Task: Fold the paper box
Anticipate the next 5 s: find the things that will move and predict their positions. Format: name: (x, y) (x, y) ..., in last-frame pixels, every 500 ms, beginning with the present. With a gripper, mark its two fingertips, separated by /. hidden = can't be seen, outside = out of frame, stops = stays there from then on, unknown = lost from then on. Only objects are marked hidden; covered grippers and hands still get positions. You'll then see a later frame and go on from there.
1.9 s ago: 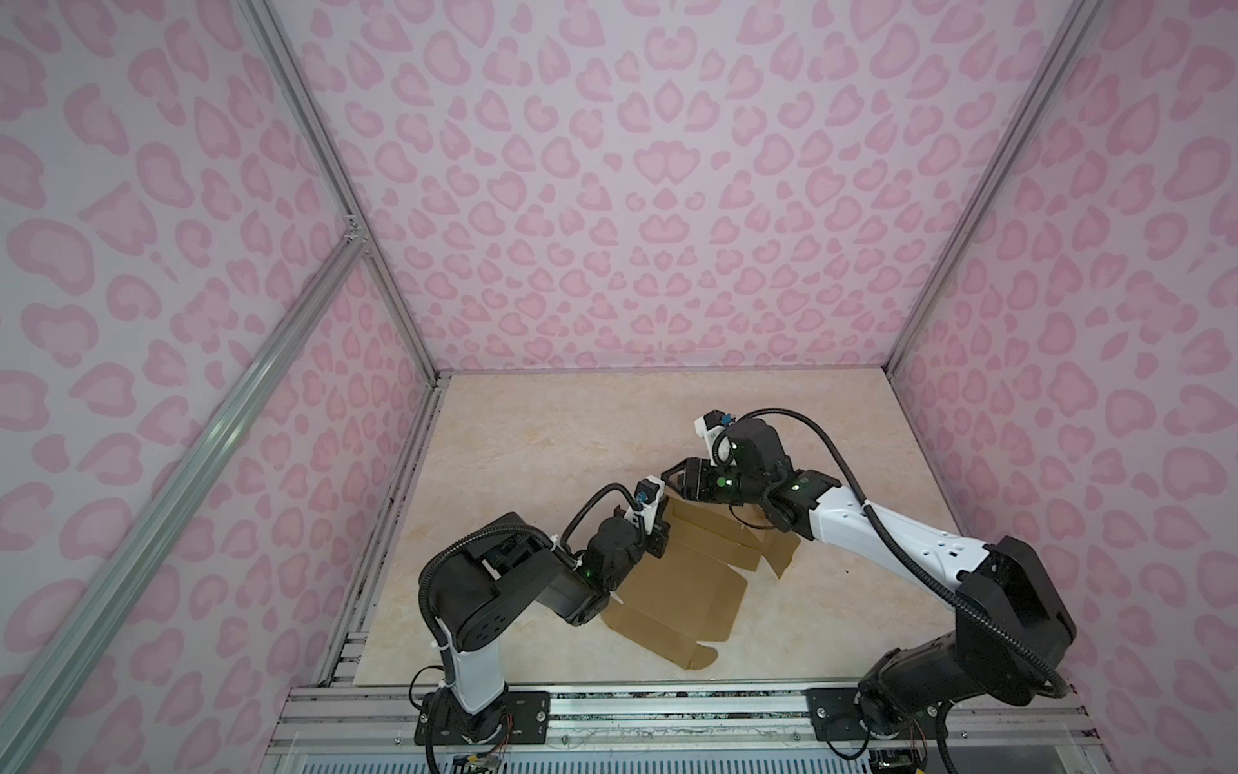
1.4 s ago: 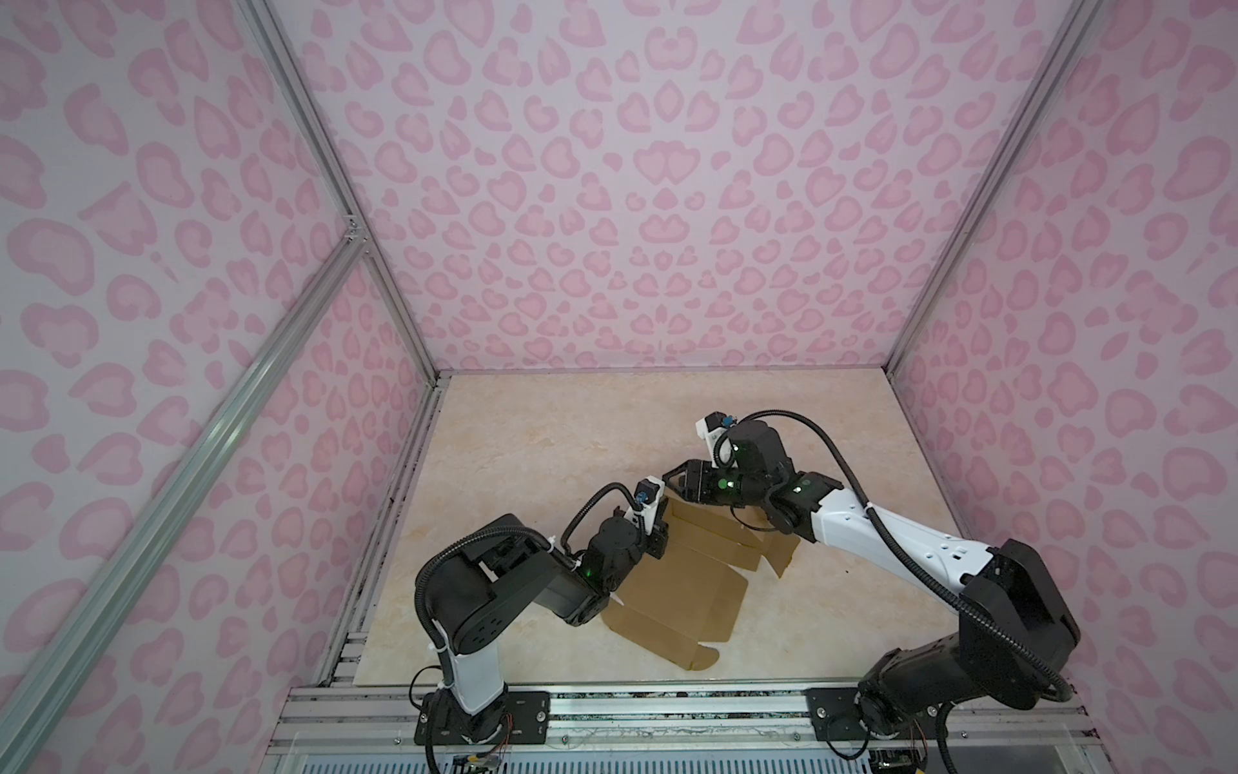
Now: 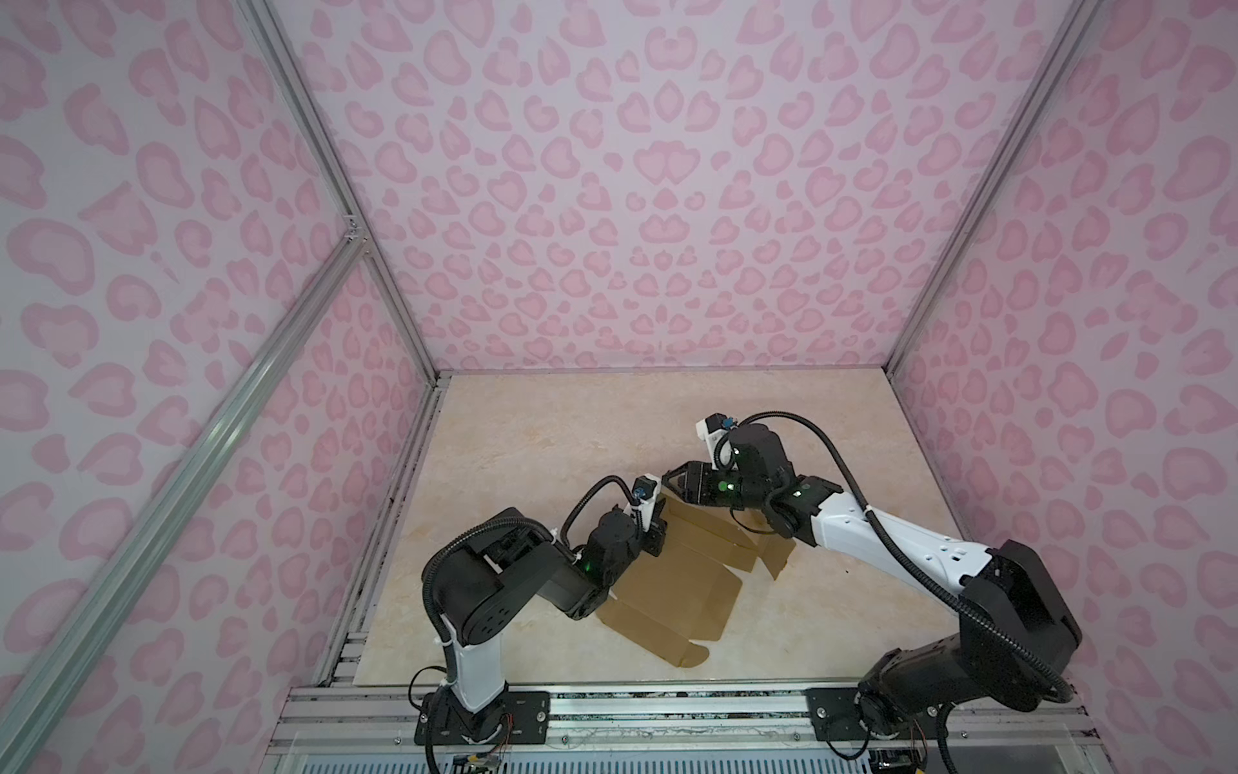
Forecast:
robot's left gripper: (663, 499)/(664, 501) (655, 498)/(657, 499) (641, 502)/(643, 502) (634, 501)/(636, 502) (631, 503)/(634, 504) stops
robot's right gripper: (662, 481)/(677, 483) (662, 482)/(677, 483) (656, 486)/(671, 487) (664, 475)/(679, 476) (703, 492)/(721, 494) (698, 498)/(714, 499) (699, 493)/(709, 494) (704, 489)/(710, 491) (734, 511)/(746, 513) (723, 564)/(735, 566) (715, 551)/(729, 555)

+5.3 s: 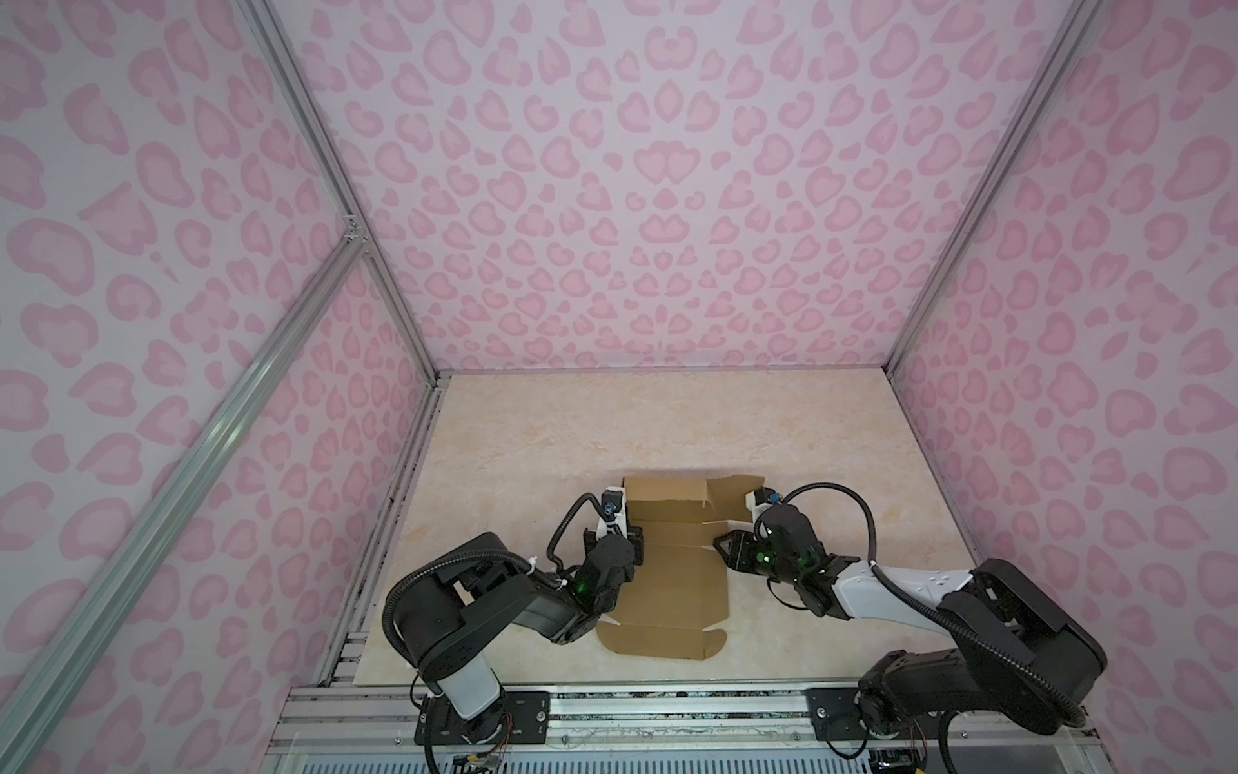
robot's left gripper: (625, 509)/(628, 510) (625, 509)/(628, 510) (626, 509)/(628, 510) (625, 509)/(628, 510) (621, 507)/(624, 507) (623, 511)/(625, 511) (623, 513)/(625, 513) (623, 513)/(625, 513) (624, 510)/(626, 510) (616, 487)/(619, 487) (613, 484)/(616, 484)
robot's right gripper: (715, 542)/(728, 545) (700, 534)/(713, 535) (684, 538)/(697, 538) (686, 536)/(699, 535) (735, 511)/(752, 509) (767, 480)/(785, 487) (734, 508)/(749, 515) (715, 530)/(730, 534) (719, 542)/(736, 543) (740, 550)/(757, 549) (727, 565)/(735, 561)

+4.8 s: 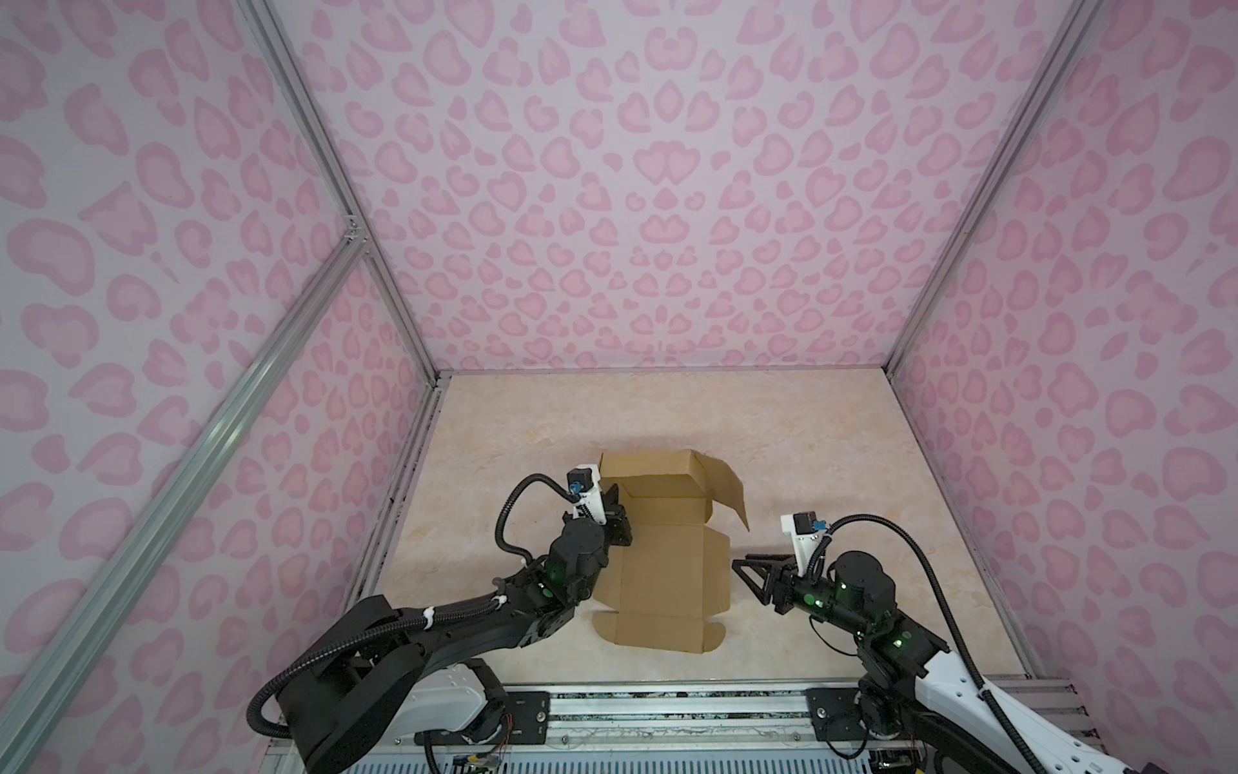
brown cardboard box: (663, 548) (661, 543) (658, 538) (647, 531) (641, 537) (665, 538) (665, 550) (664, 561) (659, 571) stops
robot's left gripper: (614, 486)/(617, 486) (611, 481)/(613, 481) (605, 475)/(608, 475) (596, 473)/(598, 472) (592, 467)/(595, 467) (606, 471)/(608, 471) (610, 478)/(613, 478) (616, 490)/(619, 490) (624, 502)/(626, 502) stops
robot's right gripper: (733, 564)/(745, 559) (720, 566)/(723, 564) (707, 559)/(707, 559) (694, 554)/(694, 553) (682, 556)/(681, 554) (722, 530)/(722, 526) (760, 527)/(772, 523) (772, 504)/(788, 507) (723, 518)/(738, 516) (708, 532)/(722, 528) (696, 548)/(711, 541)

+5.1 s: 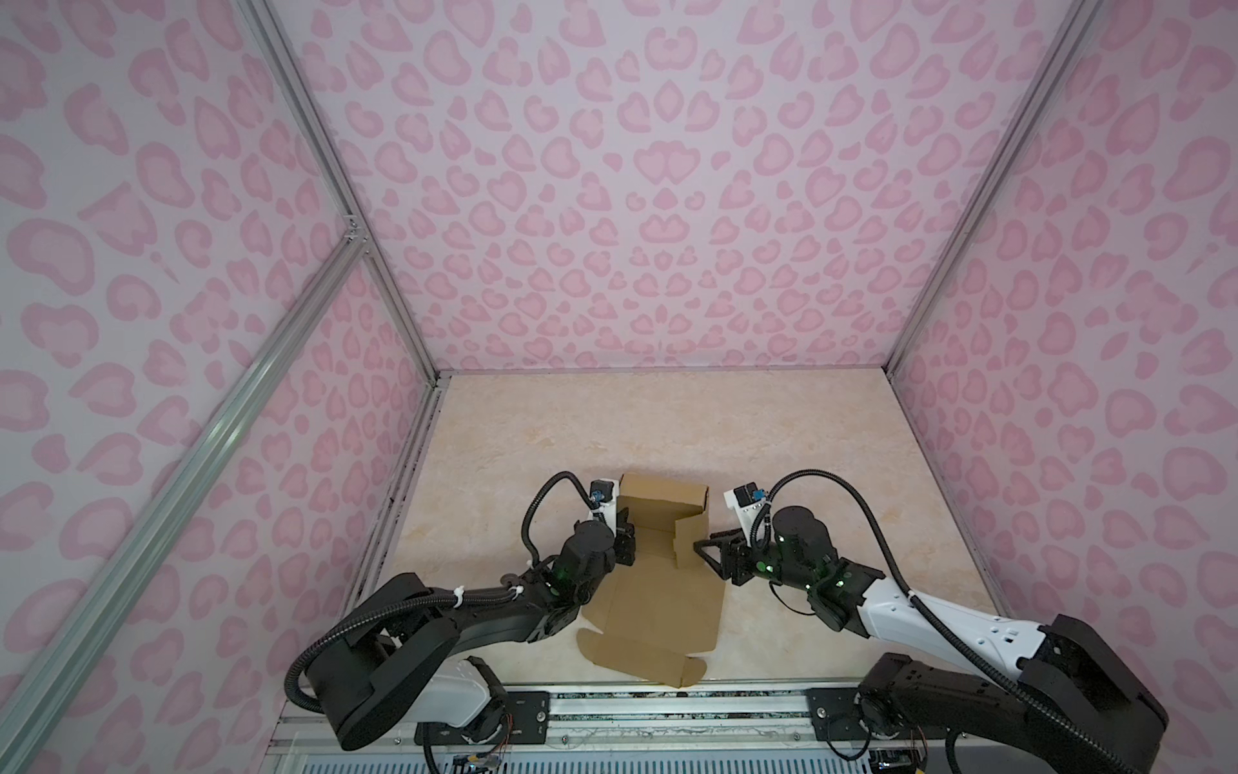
brown cardboard box: (654, 577) (659, 577) (669, 576) (685, 575) (701, 573) (701, 573) (698, 574) (693, 574) stops
robot's left gripper: (625, 510)/(627, 510) (625, 513)/(628, 513) (627, 511)/(630, 511) (637, 510)/(639, 511) (650, 509)/(652, 510) (653, 508)/(656, 509) (651, 509)/(654, 509) (647, 508)/(649, 509) (642, 505)/(652, 507) (637, 503)/(657, 506) (644, 498)/(673, 504)
robot's right gripper: (695, 545)/(710, 538) (690, 532)/(708, 524) (700, 526)/(713, 522) (717, 514)/(725, 513) (738, 507)/(741, 507) (741, 509)/(742, 509) (737, 515)/(747, 516) (733, 518)/(741, 518) (733, 516)/(736, 516) (736, 513)/(737, 513) (728, 509)/(729, 509)

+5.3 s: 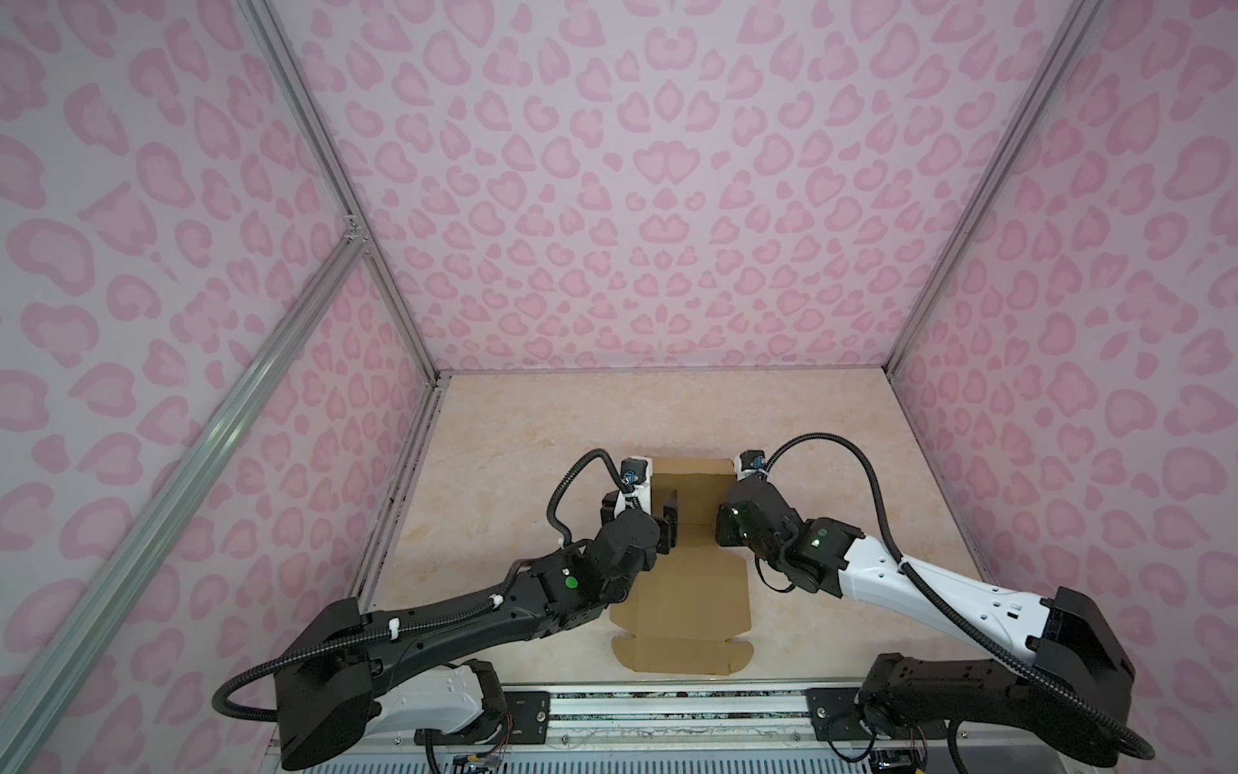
brown cardboard box: (687, 567) (698, 589) (708, 608) (708, 601) (711, 592) (712, 592) (712, 589) (712, 586) (711, 583) (710, 577) (698, 535)
robot's left gripper: (636, 485)/(675, 492) (593, 467)/(637, 471) (575, 475)/(618, 476) (579, 482)/(621, 481) (590, 490)/(631, 491) (614, 499)/(652, 502) (615, 508)/(651, 511) (591, 507)/(628, 506) (600, 511)/(635, 512) (607, 517)/(641, 517) (604, 523)/(638, 522)
robot's right gripper: (726, 506)/(727, 506) (722, 511)/(723, 511) (723, 539)/(725, 538) (717, 532)/(725, 530) (717, 522)/(726, 520) (703, 528)/(715, 529) (678, 500)/(686, 505) (672, 489)/(683, 493) (683, 521)/(695, 525) (669, 513)/(678, 517) (643, 497)/(653, 500)

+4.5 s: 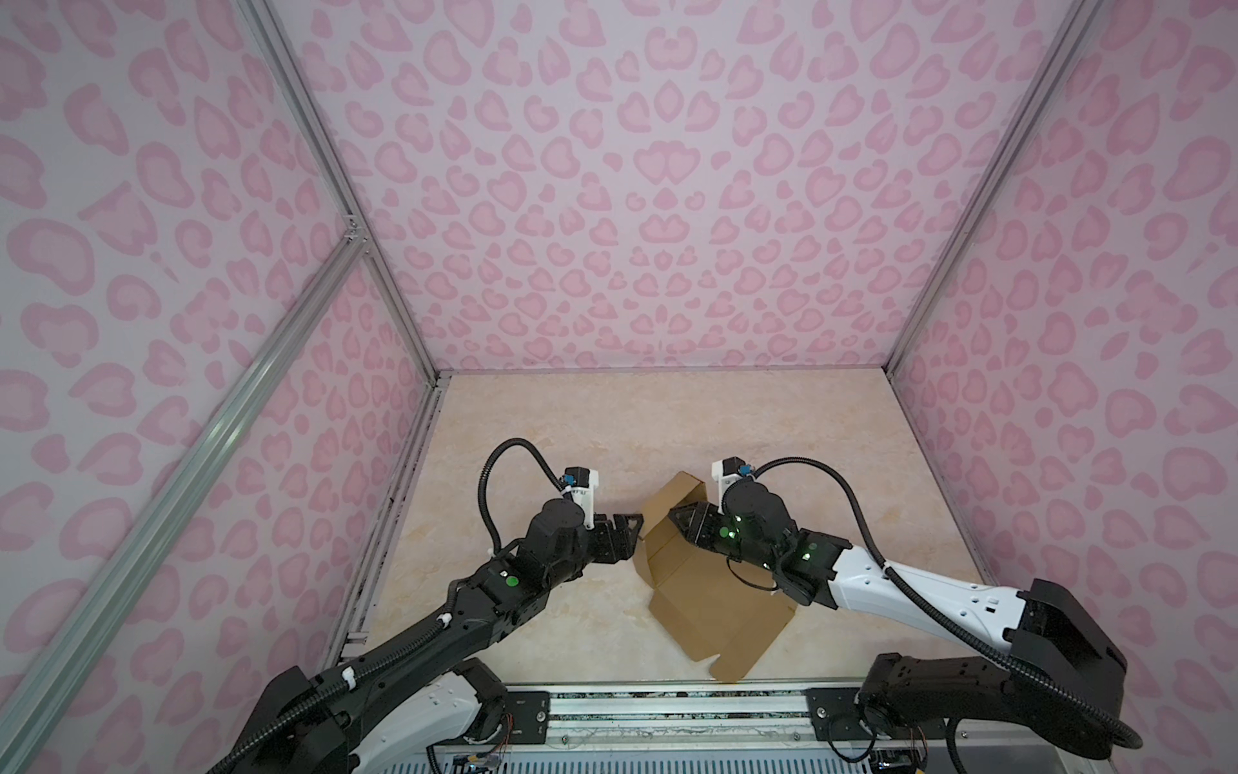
brown cardboard box: (710, 577) (697, 534) (669, 521) (650, 524) (648, 507) (651, 507) (707, 507) (720, 509) stops
robot's left gripper: (607, 517)/(641, 517) (604, 523)/(638, 522) (575, 522)/(610, 519) (527, 515)/(566, 507) (508, 520)/(549, 509) (506, 522)/(548, 511) (516, 532)/(555, 519) (538, 517)/(576, 504) (629, 437)/(660, 441) (686, 448)/(704, 486) (693, 439)/(708, 477)
robot's right gripper: (670, 512)/(679, 516) (642, 496)/(651, 499) (621, 500)/(627, 501) (594, 515)/(600, 514) (574, 552)/(580, 548) (611, 586)/(616, 581) (674, 574)/(681, 567) (672, 569)/(690, 555) (711, 522)/(746, 513) (770, 494)/(824, 492) (784, 501)/(836, 500)

